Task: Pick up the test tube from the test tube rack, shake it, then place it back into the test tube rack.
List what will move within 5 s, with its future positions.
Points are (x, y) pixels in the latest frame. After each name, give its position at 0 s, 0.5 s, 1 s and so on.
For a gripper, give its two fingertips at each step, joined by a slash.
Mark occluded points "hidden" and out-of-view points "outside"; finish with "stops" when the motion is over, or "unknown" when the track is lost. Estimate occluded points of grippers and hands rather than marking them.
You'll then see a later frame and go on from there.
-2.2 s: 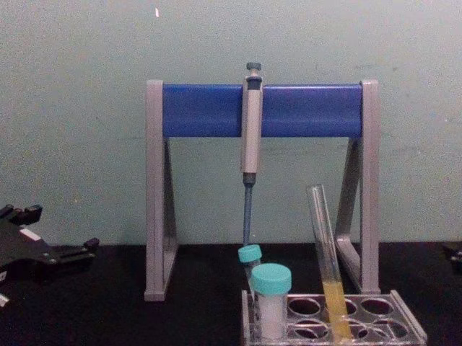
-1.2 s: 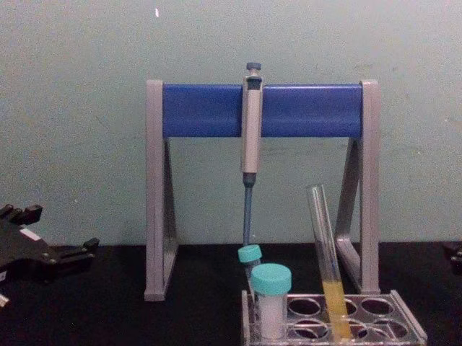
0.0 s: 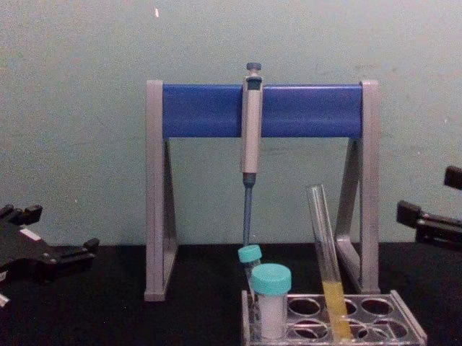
glass test tube with yellow liquid: (330, 270) (330, 270) (330, 270) (330, 270) (330, 270) (330, 270) (330, 270) (330, 270) (333, 268) (335, 267) (335, 258)
robot's right gripper: (400, 208)/(447, 173) (356, 220)/(397, 189) (328, 224)/(366, 198) (308, 231)/(346, 205) (300, 232)/(338, 206) (300, 235)/(337, 211) (301, 235)/(338, 210) (305, 231)/(331, 213) (316, 224)/(325, 218) (316, 224)/(325, 218) (317, 213)/(325, 208)

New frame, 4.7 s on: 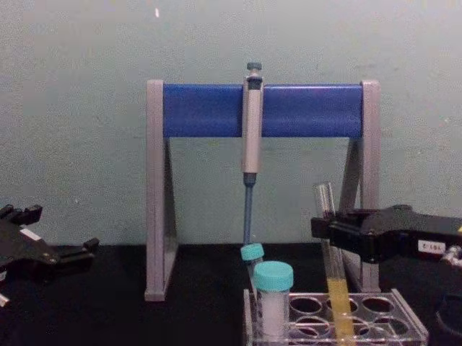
glass test tube with yellow liquid: (335, 267) (334, 252) (353, 179) (358, 163) (346, 166) (371, 180) (401, 176) (366, 161) (341, 155) (370, 174) (401, 156)
robot's right gripper: (316, 224)/(325, 218) (319, 201)/(328, 197) (348, 125)/(357, 123) (354, 114)/(363, 112) (335, 112)/(344, 109) (362, 137)/(368, 131) (398, 124)/(406, 119) (365, 110)/(374, 107) (331, 96)/(338, 95) (363, 116)/(368, 112) (389, 105)/(398, 100)

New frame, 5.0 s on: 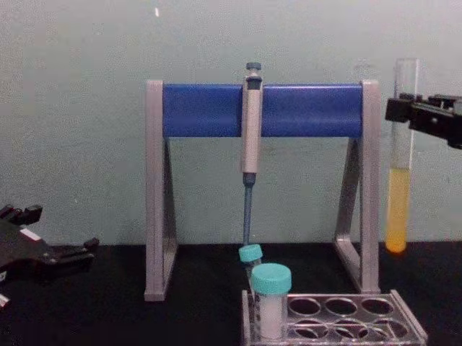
glass test tube with yellow liquid: (401, 156) (357, 151) (349, 164) (413, 188) (398, 170) (356, 167) (342, 180) (344, 195) (344, 208) (341, 216) (341, 231)
robot's right gripper: (389, 105)/(398, 100) (351, 99)/(360, 97) (345, 103)/(351, 101) (401, 132)/(406, 127) (388, 117)/(396, 115) (348, 114)/(356, 112) (334, 126)/(341, 124) (335, 142)/(342, 138) (333, 158)/(340, 153) (330, 166)/(337, 161) (329, 183)/(336, 178)

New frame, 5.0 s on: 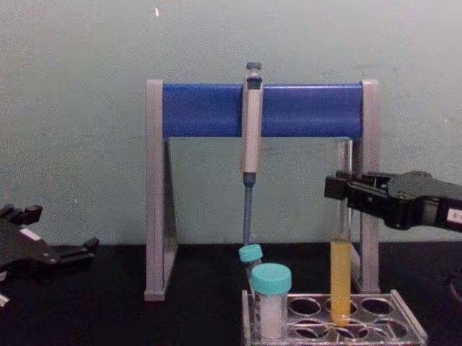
glass test tube with yellow liquid: (341, 231) (341, 248) (339, 258) (339, 265) (339, 268) (337, 270) (330, 270) stops
robot's right gripper: (329, 183)/(336, 178) (328, 198)/(336, 192) (325, 213)/(332, 207) (325, 222)/(332, 216) (324, 228)/(331, 222) (324, 228)/(331, 222) (317, 233)/(334, 219) (312, 238)/(341, 214) (321, 212)/(353, 188) (384, 150)/(439, 128) (396, 222)/(453, 202)

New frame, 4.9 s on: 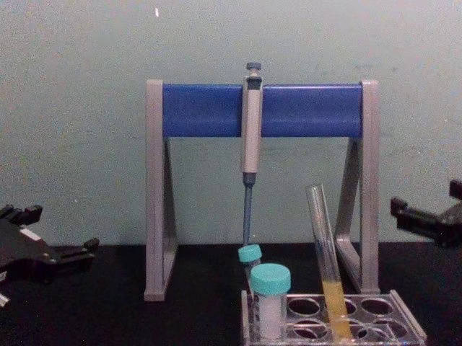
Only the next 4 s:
robot's right gripper: (396, 206)/(454, 187) (394, 246)/(449, 227) stops

